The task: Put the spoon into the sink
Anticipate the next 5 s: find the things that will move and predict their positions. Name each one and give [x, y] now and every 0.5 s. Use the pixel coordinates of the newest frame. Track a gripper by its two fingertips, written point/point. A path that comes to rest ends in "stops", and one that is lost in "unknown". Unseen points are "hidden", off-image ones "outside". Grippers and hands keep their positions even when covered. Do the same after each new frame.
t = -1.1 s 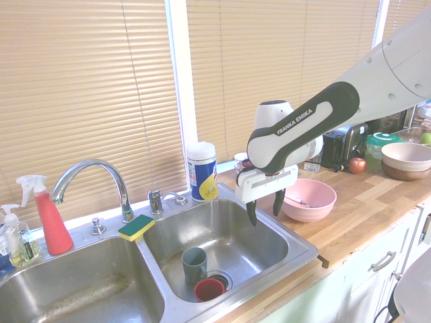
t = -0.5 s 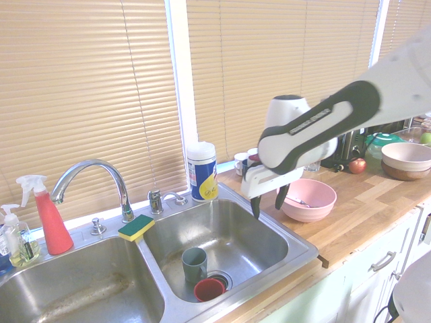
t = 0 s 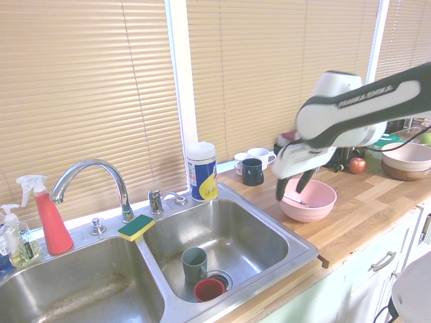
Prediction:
metal spoon: [299, 202] [299, 202] [299, 202] [299, 201] [299, 200] [299, 199] [301, 197] [300, 184] [278, 188] [251, 207] [237, 234]
robot gripper: [279, 200]/[298, 192] [291, 192]/[307, 185] [292, 201]/[304, 192] [291, 203]/[299, 195] [287, 201]/[292, 195] [286, 200]/[290, 196] [287, 199]/[290, 195] [282, 183]/[285, 179] [258, 188]/[262, 184] [232, 208]/[235, 204] [220, 237]/[223, 233]

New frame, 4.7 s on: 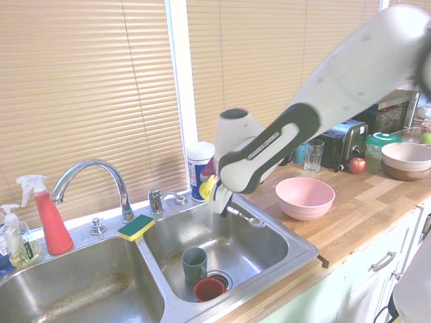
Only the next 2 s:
metal spoon: [241, 215] [235, 242] [234, 252] [232, 254] [230, 256]
robot gripper: [223, 217]/[226, 212] [219, 246]/[222, 242] [221, 256]/[223, 252] [218, 258]/[224, 250] [215, 260]/[224, 248]

